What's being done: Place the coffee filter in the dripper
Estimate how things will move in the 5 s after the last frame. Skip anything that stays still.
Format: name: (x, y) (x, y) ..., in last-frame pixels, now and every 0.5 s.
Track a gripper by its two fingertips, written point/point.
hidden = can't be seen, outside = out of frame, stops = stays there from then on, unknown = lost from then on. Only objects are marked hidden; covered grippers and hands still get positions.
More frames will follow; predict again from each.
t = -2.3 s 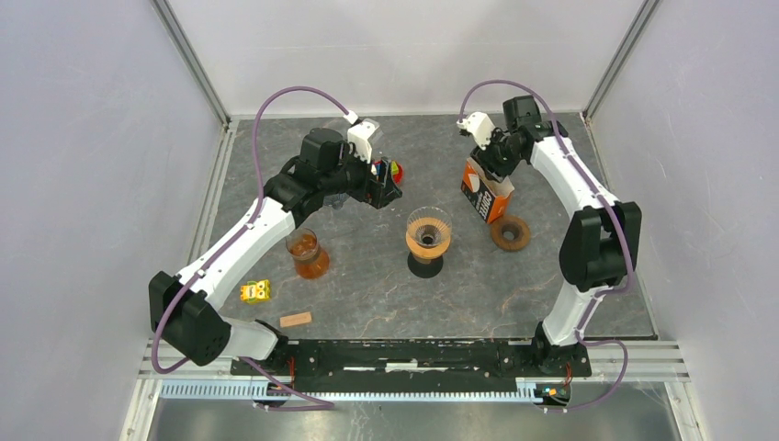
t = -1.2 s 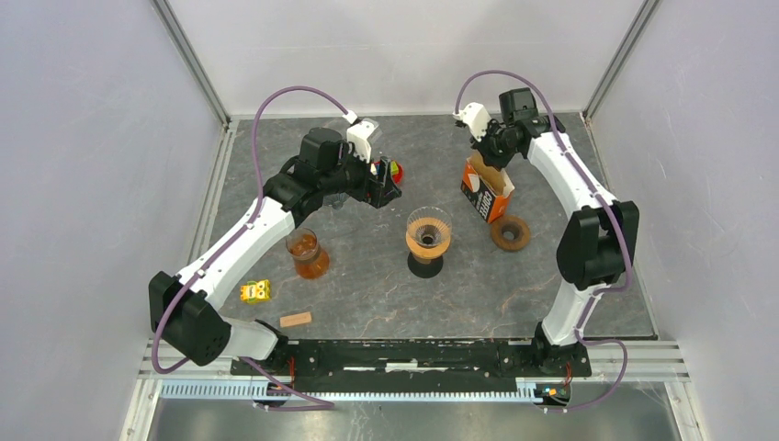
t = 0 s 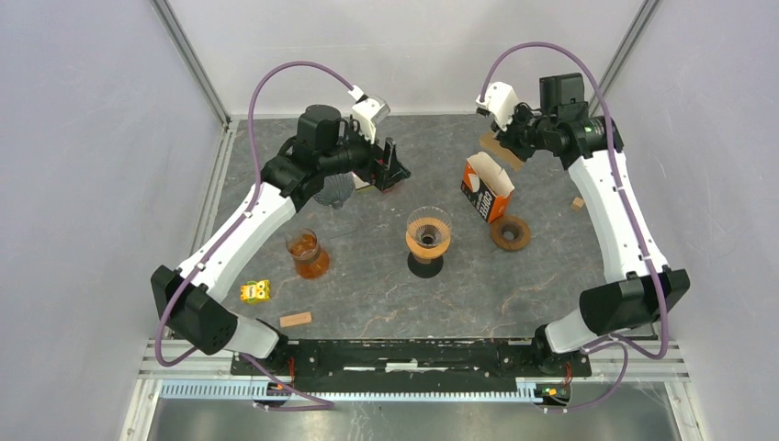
brown paper coffee filter: (503, 150) (470, 168) (434, 187) (423, 200) (417, 211) stops
robot's left gripper: (388, 156)/(410, 173) (411, 150)/(425, 179) (426, 185)/(427, 186) (416, 192)/(416, 192) (414, 215)/(414, 215) (414, 217)/(414, 217) (414, 219)/(414, 219) (414, 219)/(414, 219) (415, 202)/(415, 202) (416, 200)/(416, 200) (418, 215)/(418, 215)
robot's right gripper: (501, 142)/(501, 142) (454, 169)/(454, 169) (438, 179)/(438, 179) (445, 212)/(447, 190) (443, 224)/(442, 215) (442, 223)/(441, 216) (443, 229)/(442, 224) (442, 229)/(441, 227) (442, 220)/(442, 220) (441, 209)/(441, 209) (441, 216)/(441, 216)

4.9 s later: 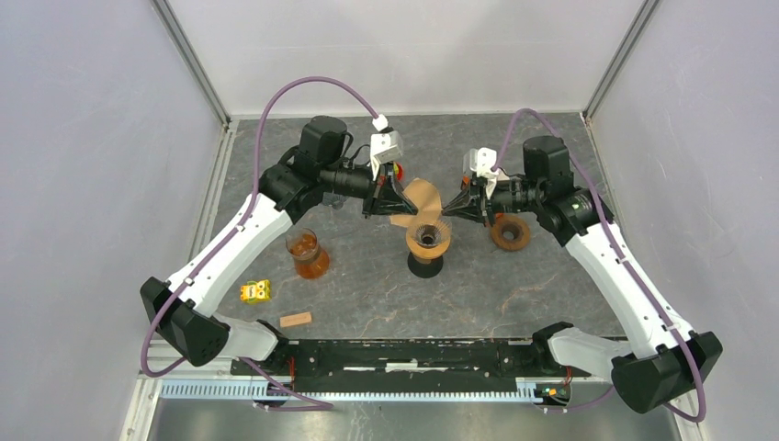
brown paper coffee filter: (419, 203) (417, 218) (418, 226) (420, 229) (420, 231) (419, 233) (419, 233) (419, 229) (420, 224) (420, 220) (419, 218)
robot's left gripper: (418, 210)/(418, 210) (417, 225)/(417, 225) (413, 230)/(413, 230) (413, 230)/(413, 230) (413, 232)/(413, 232) (413, 234)/(413, 234) (413, 234)/(413, 234) (416, 226)/(416, 226) (417, 225)/(417, 225) (418, 224)/(418, 224) (417, 218)/(417, 218)
robot's right gripper: (441, 211)/(441, 211) (441, 223)/(441, 223) (443, 235)/(443, 235) (442, 240)/(442, 240) (440, 240)/(440, 240) (439, 243)/(439, 243) (437, 241)/(437, 241) (436, 244)/(436, 244) (436, 240)/(436, 240) (434, 230)/(434, 227) (435, 234)/(434, 227)

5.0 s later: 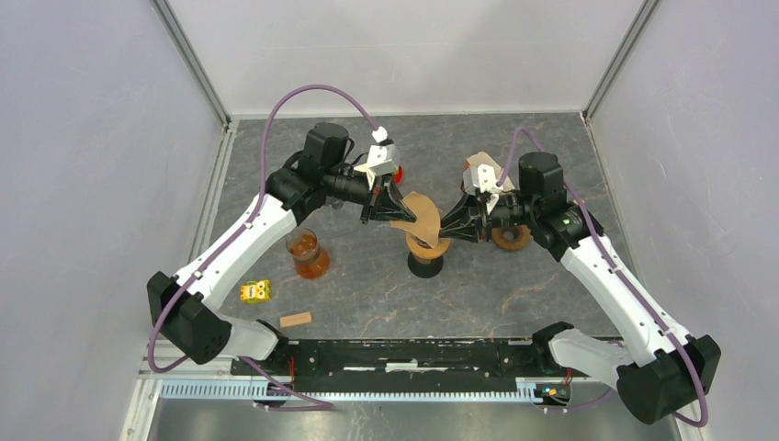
brown paper coffee filter: (419, 218) (420, 216) (421, 213) (429, 182) (439, 147) (444, 136) (445, 141) (446, 145) stops
robot's left gripper: (417, 219)/(417, 219) (417, 216)/(417, 216) (418, 216)/(418, 216) (403, 152)/(418, 172) (423, 150)/(444, 156) (429, 144)/(449, 146) (435, 147)/(453, 149) (439, 148)/(452, 150) (439, 155)/(448, 156) (441, 153)/(441, 153) (441, 155)/(441, 155)
robot's right gripper: (435, 233)/(434, 227) (435, 235)/(435, 229) (433, 222)/(433, 222) (448, 165)/(448, 165) (451, 151)/(451, 151) (449, 154)/(449, 154) (449, 157)/(449, 157) (449, 159)/(449, 159) (449, 159)/(449, 159) (449, 159)/(449, 159) (459, 156)/(460, 155)

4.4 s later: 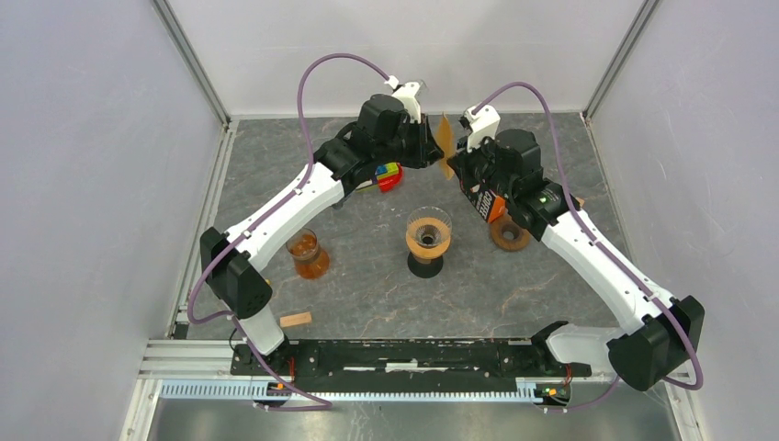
brown paper coffee filter: (444, 146) (447, 149) (450, 152) (450, 153) (450, 155) (450, 156) (453, 160) (456, 163) (456, 168) stops
robot's left gripper: (440, 153)/(442, 153) (440, 154)/(440, 154) (446, 160)/(446, 160) (441, 158)/(441, 158) (436, 154)/(447, 158) (443, 158)/(445, 159) (449, 163)/(449, 163) (449, 166)/(449, 166) (448, 166)/(448, 166) (444, 168)/(444, 168) (441, 169)/(441, 169)
robot's right gripper: (448, 160)/(448, 160) (458, 155)/(458, 155) (456, 158)/(464, 154) (460, 156)/(460, 156) (454, 158)/(454, 158) (453, 159)/(453, 159) (456, 157)/(459, 156) (465, 153)/(468, 152) (466, 159)/(472, 157) (465, 160)/(475, 155) (465, 161)/(479, 152)

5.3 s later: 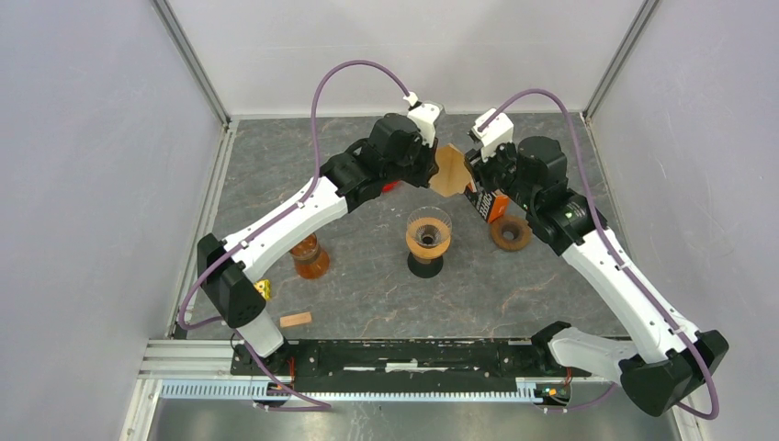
robot's left gripper: (437, 168)/(437, 168) (436, 170)/(436, 170) (440, 175)/(440, 175) (443, 177)/(443, 177) (443, 177)/(443, 177) (440, 173)/(440, 173) (443, 176)/(443, 176) (442, 175)/(442, 175) (439, 174)/(439, 174) (438, 174)/(438, 174) (418, 163)/(437, 169)
robot's right gripper: (465, 162)/(479, 151) (457, 174)/(467, 156) (436, 221)/(438, 197) (426, 220)/(428, 197) (428, 211)/(431, 189) (435, 211)/(439, 187) (445, 206)/(449, 181) (449, 198)/(451, 184) (450, 191)/(450, 190) (446, 194)/(446, 194) (445, 208)/(445, 208)

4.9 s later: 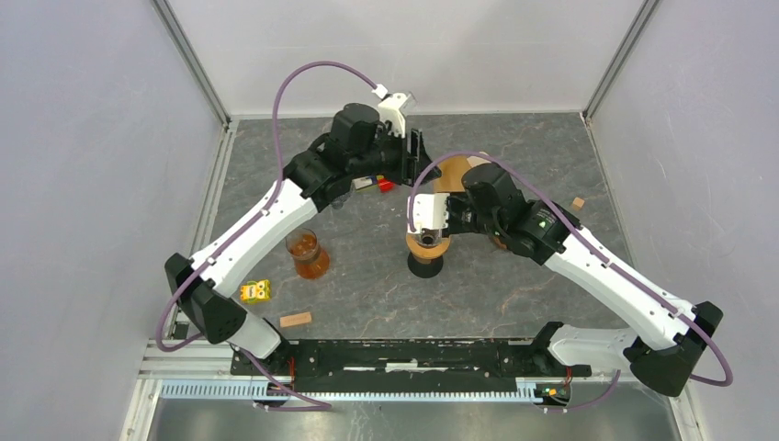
brown paper coffee filter: (453, 179) (448, 189) (445, 205) (437, 211) (432, 217) (432, 217) (431, 221) stops
robot's left gripper: (423, 167)/(440, 171) (402, 150)/(425, 160) (399, 152)/(422, 164) (396, 163)/(418, 177) (405, 181)/(426, 196) (405, 187)/(426, 203) (406, 194)/(427, 211) (404, 202)/(424, 220) (405, 205)/(424, 224) (407, 196)/(427, 215) (407, 196)/(427, 216)
robot's right gripper: (444, 205)/(444, 205) (441, 220)/(441, 220) (444, 242)/(444, 242) (439, 242)/(439, 242) (438, 244)/(436, 240) (439, 250)/(433, 231) (442, 259)/(436, 239) (439, 261)/(432, 240) (438, 266)/(431, 245) (438, 260)/(431, 236) (436, 259)/(431, 232)

